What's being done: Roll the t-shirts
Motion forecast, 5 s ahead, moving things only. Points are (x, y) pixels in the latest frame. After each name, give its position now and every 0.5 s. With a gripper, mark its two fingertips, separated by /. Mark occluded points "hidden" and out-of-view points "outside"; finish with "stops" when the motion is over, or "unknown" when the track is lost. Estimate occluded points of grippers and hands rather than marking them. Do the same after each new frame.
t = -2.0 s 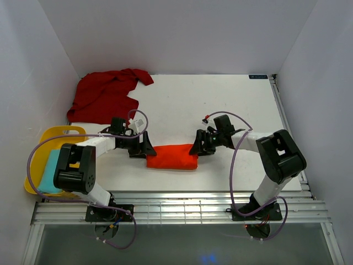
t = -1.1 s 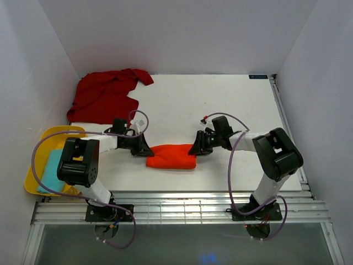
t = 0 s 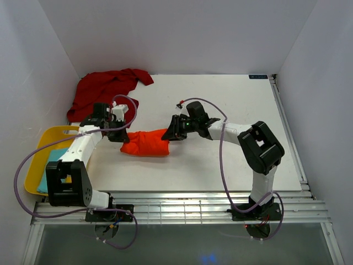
rolled orange t-shirt: (145, 143) (114, 132) (120, 146) (128, 154) (130, 155) (128, 153) (127, 154) (126, 154) (125, 154) (124, 151) (123, 149)
robot's left gripper: (129, 141)/(129, 141) (102, 125)/(102, 125) (105, 138)/(105, 138) (114, 160)/(114, 160) (107, 164)/(112, 165) (98, 146)/(113, 152) (116, 135)/(129, 144) (122, 141)/(131, 145) (125, 146)/(131, 148) (131, 152)/(131, 152) (126, 141)/(127, 141)
robot's right gripper: (162, 139)/(164, 140) (130, 131)/(132, 132) (137, 143)/(139, 144) (145, 146)/(147, 146) (142, 142)/(144, 142) (137, 135)/(147, 136) (150, 126)/(160, 127) (161, 136)/(171, 137) stops

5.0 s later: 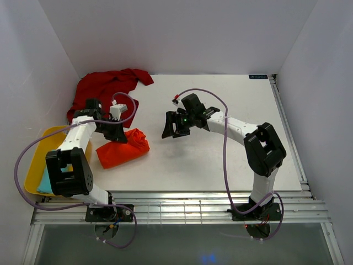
rolled orange t-shirt: (123, 149) (125, 157) (126, 157) (126, 157) (126, 157) (126, 157) (126, 156) (126, 157) stops
robot's left gripper: (126, 141)/(127, 141) (129, 151)/(130, 151) (125, 148)/(132, 149) (118, 142)/(126, 144) (110, 153)/(118, 156) (111, 150)/(120, 154) (113, 145)/(121, 147) (114, 154)/(121, 155) (114, 156)/(122, 157) (114, 150)/(123, 150) (119, 153)/(128, 150)
robot's right gripper: (163, 137)/(173, 137) (163, 138)/(172, 137) (136, 150)/(136, 150) (134, 148)/(134, 148) (139, 147)/(139, 147) (140, 146)/(140, 146) (149, 148)/(155, 148) (145, 160)/(151, 161) (141, 142)/(146, 144) (144, 148)/(150, 151) (141, 153)/(147, 155)

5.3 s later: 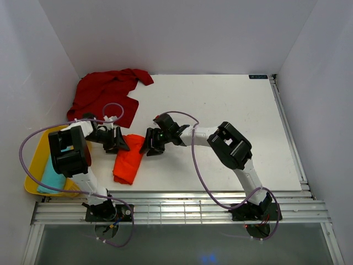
rolled orange t-shirt: (129, 158) (130, 159) (131, 158) (131, 156) (130, 151) (130, 150) (131, 151) (132, 153) stops
robot's left gripper: (123, 152)/(130, 149) (127, 152)/(134, 150) (133, 151)/(133, 151) (132, 149)/(132, 148) (130, 143)/(130, 143) (129, 141)/(130, 141) (131, 145)/(131, 145) (132, 145)/(133, 145) stops
robot's right gripper: (140, 152)/(147, 155) (139, 151)/(143, 153) (139, 152)/(143, 154) (146, 148)/(151, 149) (154, 146)/(159, 147) (155, 147)/(160, 147) (149, 150)/(158, 152) (141, 150)/(150, 155) (135, 146)/(142, 153) (135, 146)/(142, 152) (136, 147)/(138, 149)

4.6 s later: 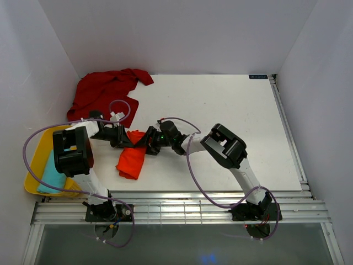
rolled orange t-shirt: (132, 155) (132, 154) (134, 152) (135, 152) (135, 151) (132, 147) (121, 138) (96, 122) (78, 127) (99, 139) (125, 153)
robot's left gripper: (133, 147)/(134, 147) (129, 148)/(135, 146) (120, 142)/(130, 142) (123, 156)/(133, 154) (128, 159)/(132, 158) (128, 154)/(128, 154) (118, 145)/(118, 145) (85, 126)/(85, 126) (68, 134)/(68, 134) (95, 140)/(95, 140) (120, 157)/(120, 157)
robot's right gripper: (134, 146)/(140, 151) (136, 147)/(138, 149) (137, 144)/(139, 146) (139, 145)/(141, 147) (139, 143)/(140, 144) (136, 140)/(138, 141) (125, 131)/(126, 133) (89, 112)/(90, 114) (78, 122)/(79, 124) (107, 132)/(108, 134) (131, 149)/(132, 151)

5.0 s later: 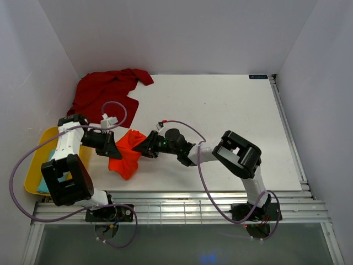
rolled orange t-shirt: (127, 153) (141, 159) (152, 165) (157, 167) (157, 168) (158, 168) (158, 168) (158, 168) (158, 168) (155, 166) (152, 164)
robot's left gripper: (121, 157)/(121, 157) (141, 166)/(141, 166) (148, 169)/(149, 170) (140, 163)/(148, 170) (136, 173)/(140, 177) (134, 170)/(141, 177) (141, 143)/(149, 153) (162, 144)/(169, 160) (167, 161)/(171, 178) (163, 157)/(167, 173) (153, 154)/(159, 168)
robot's right gripper: (132, 149)/(134, 151) (153, 160)/(154, 162) (172, 163)/(177, 167) (168, 148)/(177, 145) (172, 153)/(173, 153) (171, 155)/(178, 153) (173, 153)/(180, 151) (188, 147)/(195, 147) (194, 153)/(202, 153) (196, 156)/(204, 155) (196, 156)/(203, 156)

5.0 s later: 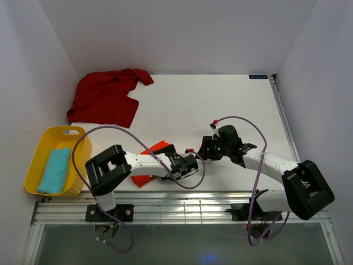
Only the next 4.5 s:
rolled orange t-shirt: (152, 164) (143, 159) (141, 152) (134, 144) (115, 119) (47, 147) (69, 161) (66, 155) (68, 162) (73, 159)
robot's left gripper: (153, 154)/(159, 168) (149, 156)/(150, 159) (147, 147)/(148, 148) (135, 137)/(136, 138) (110, 110)/(111, 110) (50, 140)/(51, 140) (68, 163)/(69, 163) (65, 152)/(66, 152) (76, 164)/(78, 164) (81, 161)/(86, 161)
robot's right gripper: (196, 156)/(203, 156) (196, 154)/(204, 154) (199, 152)/(206, 152) (199, 148)/(206, 148) (198, 148)/(205, 148) (191, 141)/(198, 141) (192, 141)/(198, 141) stops

